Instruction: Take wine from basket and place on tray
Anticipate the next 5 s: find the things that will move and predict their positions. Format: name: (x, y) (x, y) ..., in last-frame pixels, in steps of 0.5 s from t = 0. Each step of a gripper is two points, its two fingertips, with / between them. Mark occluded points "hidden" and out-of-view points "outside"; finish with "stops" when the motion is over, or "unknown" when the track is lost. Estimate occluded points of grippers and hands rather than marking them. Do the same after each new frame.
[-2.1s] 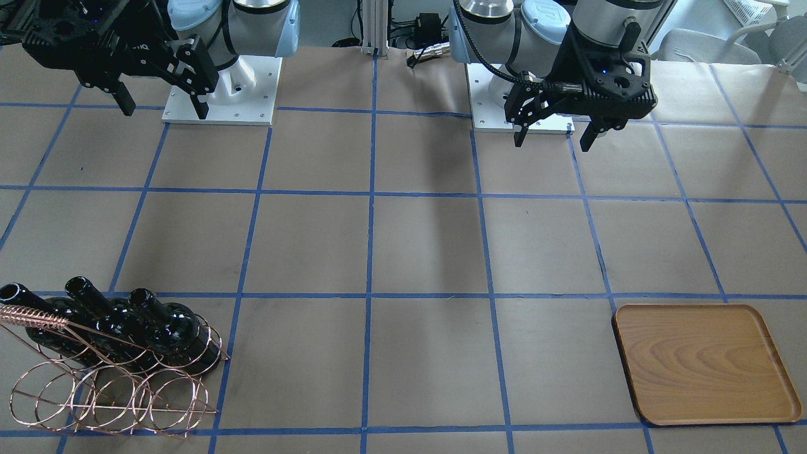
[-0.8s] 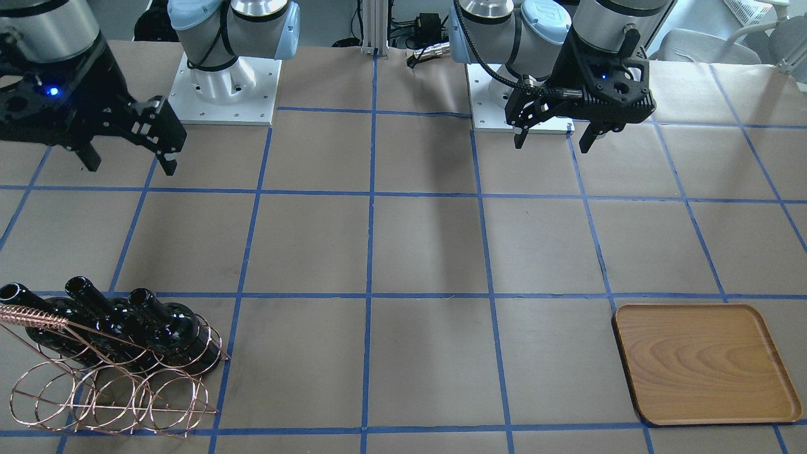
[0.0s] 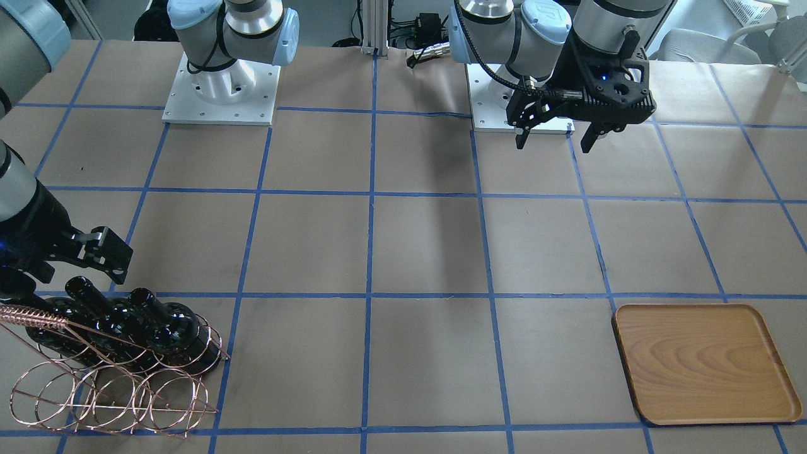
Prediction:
dark wine bottle: (116, 324) (116, 324) (116, 324) (116, 324) (116, 305) (116, 249) (150, 199) (242, 188) (333, 184) (381, 182) (419, 181)
robot's left gripper: (580, 150)/(521, 146) (580, 150)/(521, 146) (582, 150)/(523, 147) (582, 150)/(523, 147) (582, 150)/(523, 147) (585, 150)/(525, 147) (591, 151)/(531, 148) (602, 152)/(543, 152) (602, 151)/(543, 151) (616, 155)/(557, 154) (661, 161)/(602, 158)
robot's right gripper: (116, 273)/(47, 271) (121, 289)/(55, 288) (116, 295)/(66, 293) (99, 296)/(76, 295) (73, 285)/(47, 284) (60, 218)/(32, 216) (123, 148)/(99, 145) (247, 146)/(226, 142) (342, 146)/(323, 142) (408, 149)/(391, 144) (444, 141)/(427, 137)

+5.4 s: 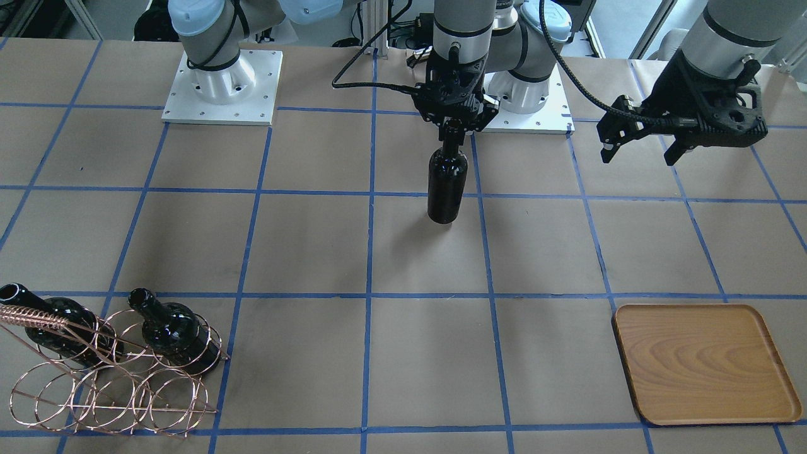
robot's left gripper: (664, 162)/(606, 160) (664, 163)/(606, 160) (661, 165)/(603, 161) (661, 167)/(602, 162) (654, 162)/(595, 158) (589, 145)/(530, 141) (514, 131)/(459, 127) (497, 135)/(446, 131) (490, 140)/(442, 136) (481, 139)/(436, 134) (476, 137)/(441, 133)
robot's right gripper: (458, 142)/(441, 139) (461, 140)/(444, 136) (463, 144)/(437, 138) (475, 135)/(425, 125) (402, 135)/(346, 124) (260, 128)/(194, 123) (212, 123)/(143, 119) stops

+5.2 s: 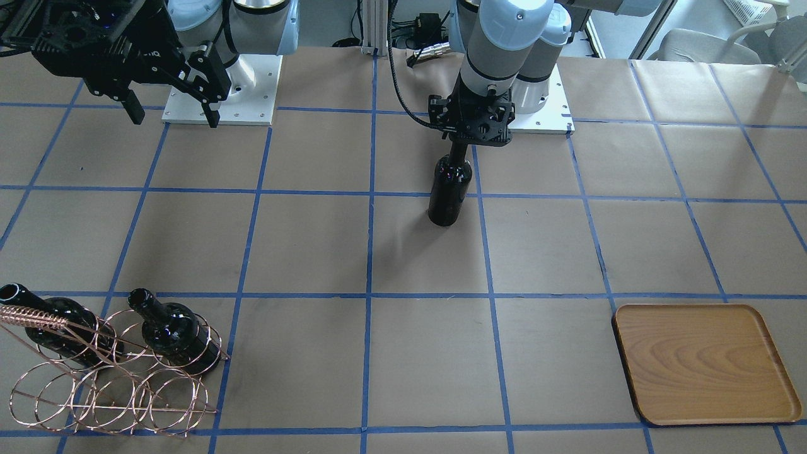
dark wine bottle: (450, 185) (450, 185) (450, 185) (450, 185) (451, 185) (453, 185) (454, 184) (476, 197) (535, 229) (626, 270) (708, 308)
robot's left gripper: (474, 137)/(443, 134) (461, 143)/(457, 143) (462, 143)/(455, 143) (479, 140)/(439, 141) (482, 143)/(437, 144) (469, 145)/(448, 146) (468, 144)/(451, 144) (488, 145)/(470, 145) (561, 184)/(541, 184) (670, 223)/(649, 221) (766, 265)/(742, 263)

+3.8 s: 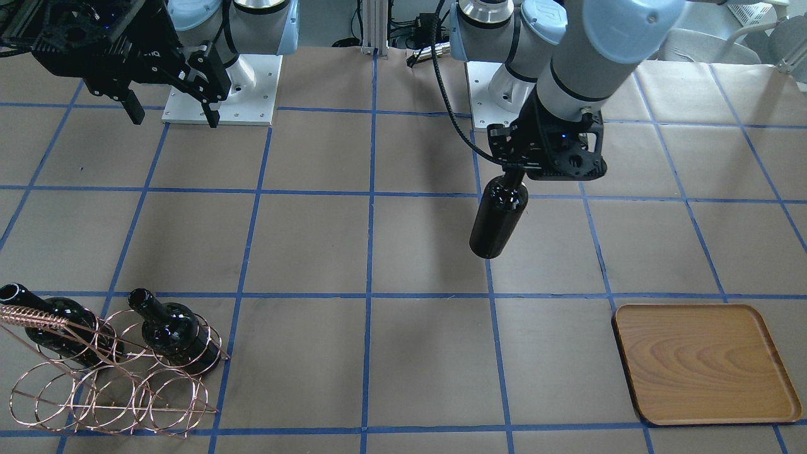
dark wine bottle: (499, 213) (591, 254) (682, 295) (723, 322) (745, 344) (745, 347) (745, 350) (750, 359) stops
robot's left gripper: (526, 166)/(507, 166) (627, 210)/(606, 208) (729, 244)/(707, 242) (794, 287)/(770, 285) (795, 303)/(772, 301) (794, 307)/(772, 305) (795, 311)/(773, 309) (800, 313)/(769, 309) outside/(761, 307) outside/(747, 274) (724, 227)/(661, 229)

